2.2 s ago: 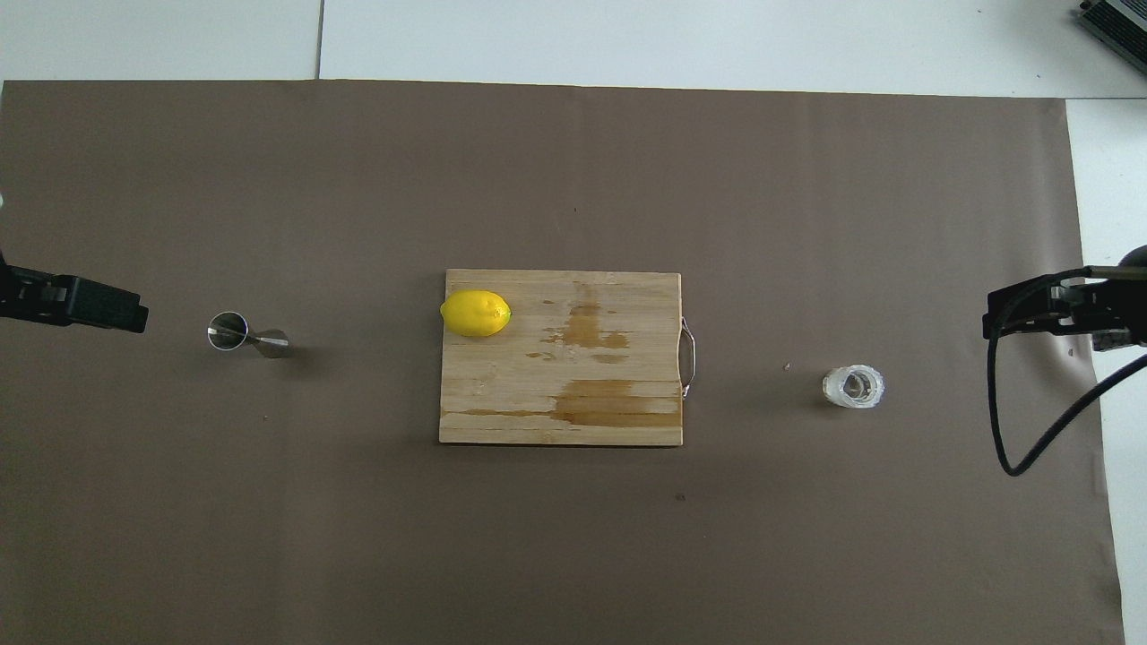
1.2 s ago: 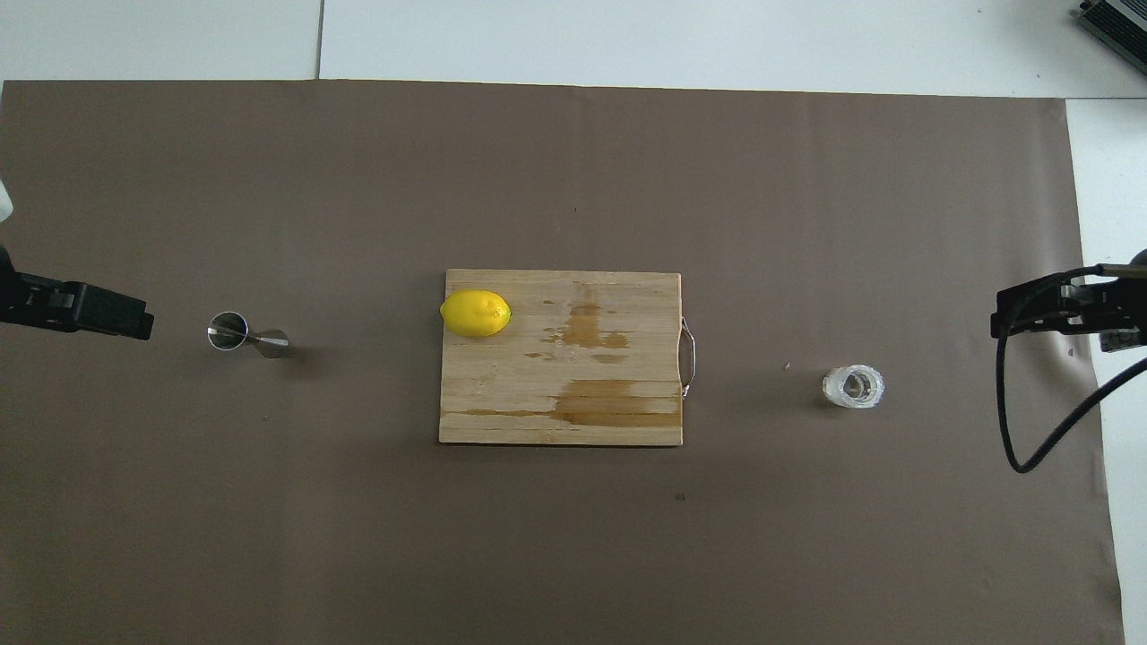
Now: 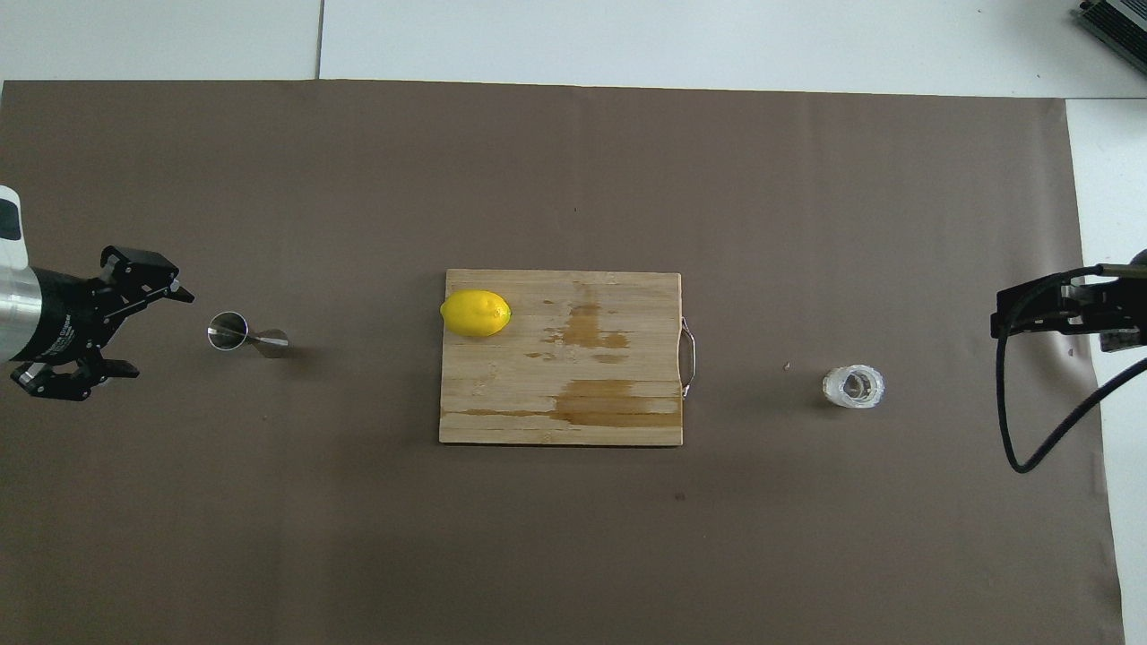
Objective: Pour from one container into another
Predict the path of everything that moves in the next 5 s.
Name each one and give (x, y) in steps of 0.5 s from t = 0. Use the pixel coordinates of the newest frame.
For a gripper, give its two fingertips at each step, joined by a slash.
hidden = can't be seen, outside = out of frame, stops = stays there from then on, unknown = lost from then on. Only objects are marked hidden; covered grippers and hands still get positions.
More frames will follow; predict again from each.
robot's left gripper: (180, 295)/(134, 367) (211, 282)/(190, 355) (220, 284)/(203, 354) (231, 286)/(217, 354) (235, 286)/(221, 354) (237, 290)/(224, 351) (239, 295)/(227, 351) (240, 298)/(229, 349) (241, 306)/(234, 343) stops

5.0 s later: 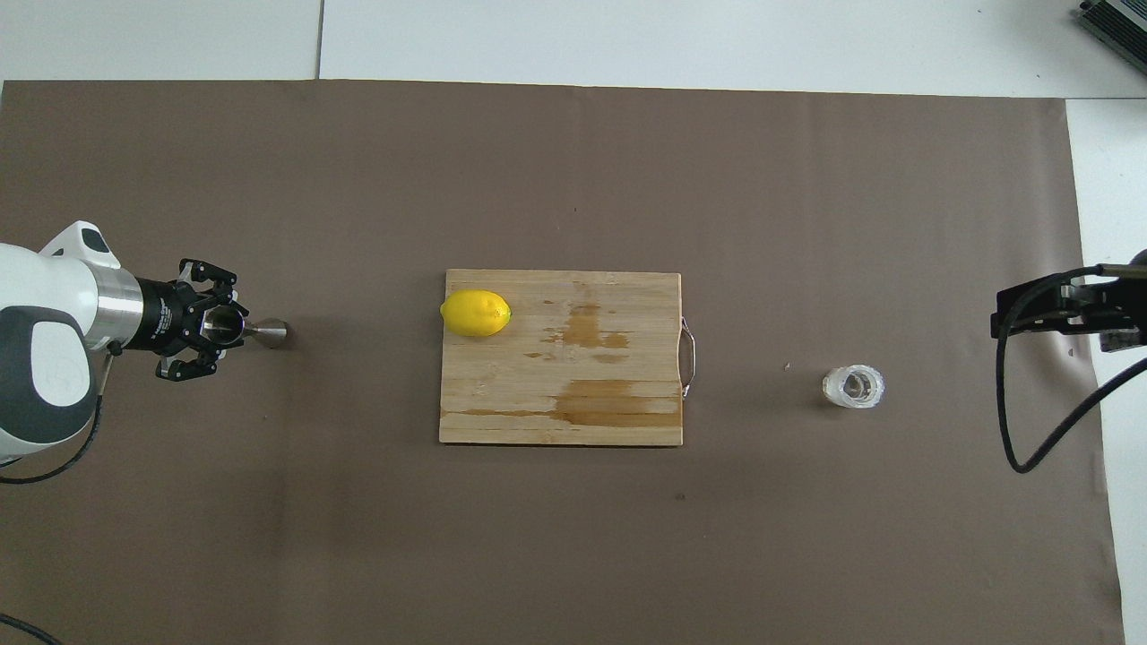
steel jigger: (244, 330) (242, 324) (326, 307) (454, 301) (517, 310) (558, 322) (578, 338) (579, 342) stops
robot's left gripper: (243, 309)/(237, 337) (256, 299)/(247, 328) (338, 288)/(329, 318) (459, 285)/(456, 316) (535, 301)/(535, 331) (568, 316)/(568, 345) (580, 325)/(580, 353) (577, 327)/(577, 355) (579, 331)/(579, 359) (572, 305)/(571, 373) (524, 286)/(507, 360)

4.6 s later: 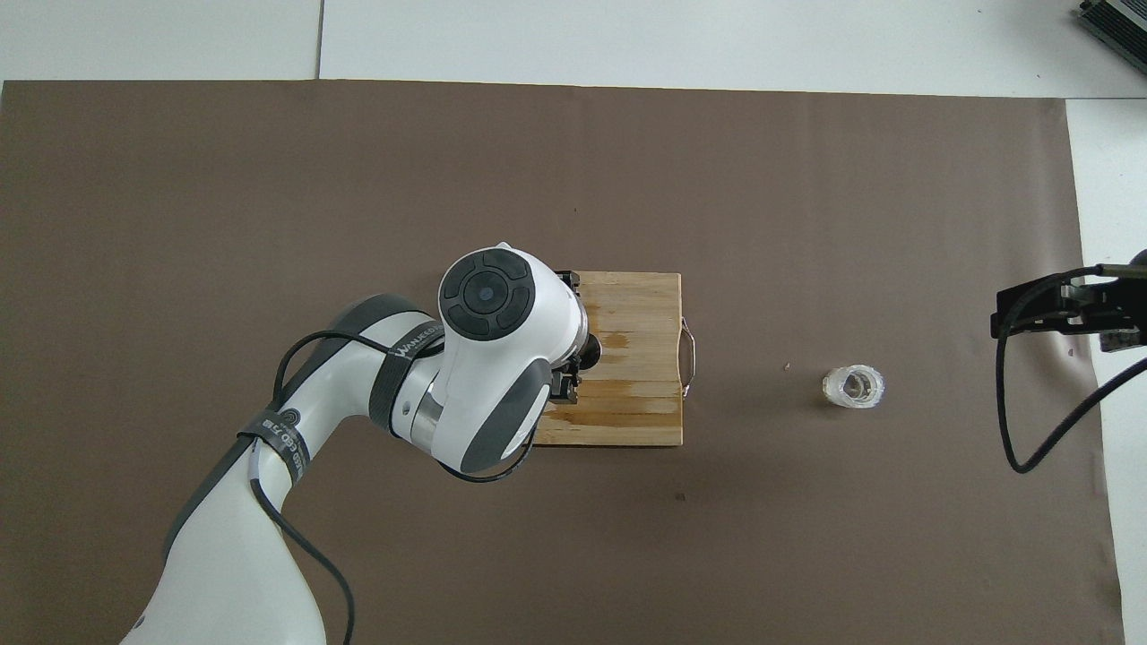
robot's left gripper: (569, 301)/(567, 370) (510, 285)/(488, 359) (400, 268)/(346, 335) (304, 293)/(223, 322) (227, 309)/(137, 306) (156, 326)/(56, 321) (150, 328)/(49, 323) (119, 336)/(14, 331) (107, 338)/(3, 336) stops
robot's right gripper: (1103, 339)/(999, 327) (1103, 339)/(999, 327) (1112, 345)/(1008, 331) (1081, 322)/(989, 343) (1017, 326)/(961, 386) (953, 337)/(932, 407) (916, 336)/(917, 405) (891, 357)/(893, 422) (876, 365)/(877, 429) (858, 359)/(858, 421) (848, 359)/(848, 421)

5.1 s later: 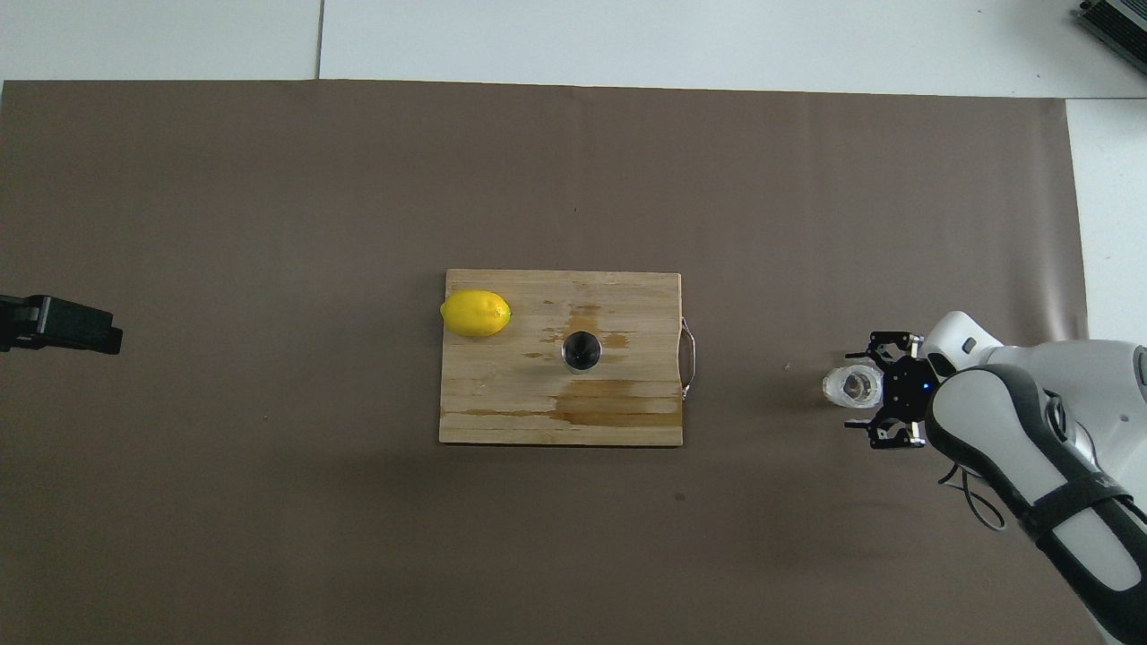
small clear glass: (853, 387) (853, 387) (852, 386) (846, 376) (806, 347) (747, 320) (697, 309) (652, 307) (630, 308) hidden hidden
robot's right gripper: (847, 360)/(848, 422) (845, 359)/(847, 420) (840, 369)/(840, 403) (833, 355)/(833, 390) (794, 326)/(791, 362) (747, 302)/(741, 339) (705, 294)/(700, 333) (660, 287)/(656, 327) (636, 294)/(634, 334) stops

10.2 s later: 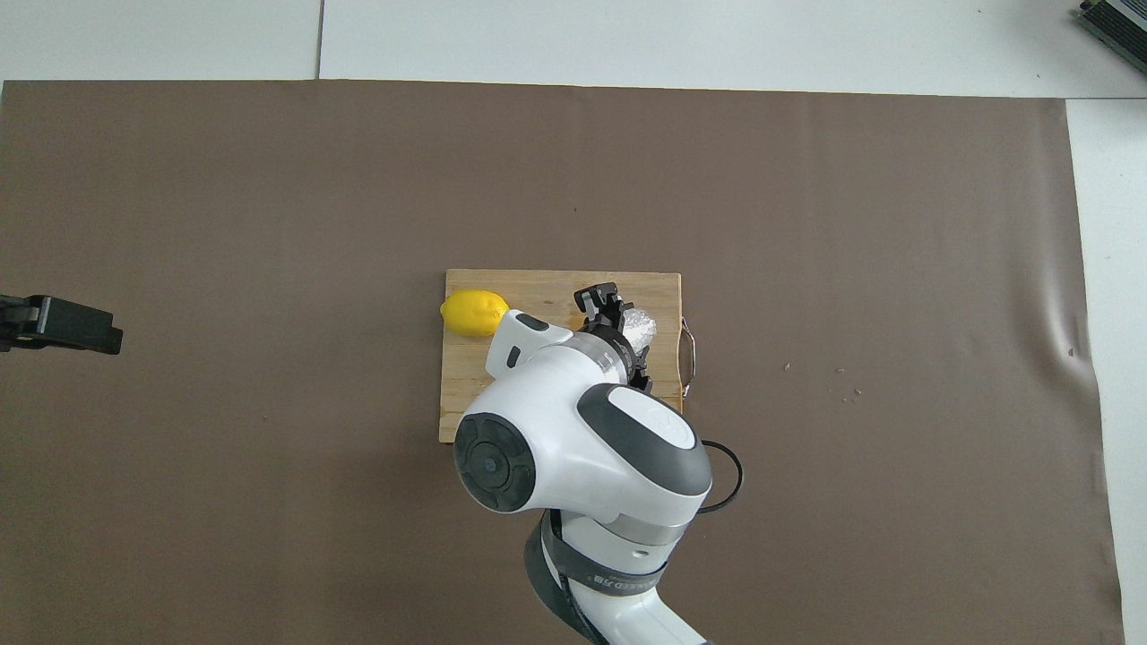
small clear glass: (633, 330) (633, 330) (633, 328) (627, 331) (631, 326) (631, 326) (631, 326) hidden (720, 341) (767, 347) (772, 349)
robot's right gripper: (626, 305)/(640, 343) (627, 302)/(642, 340) (626, 302)/(641, 339) (619, 305)/(635, 342) (622, 298)/(640, 335) (620, 303)/(636, 340) (644, 306)/(653, 347) (686, 309)/(685, 350) (746, 321)/(740, 359) (776, 333)/(773, 370) (812, 349)/(812, 384)

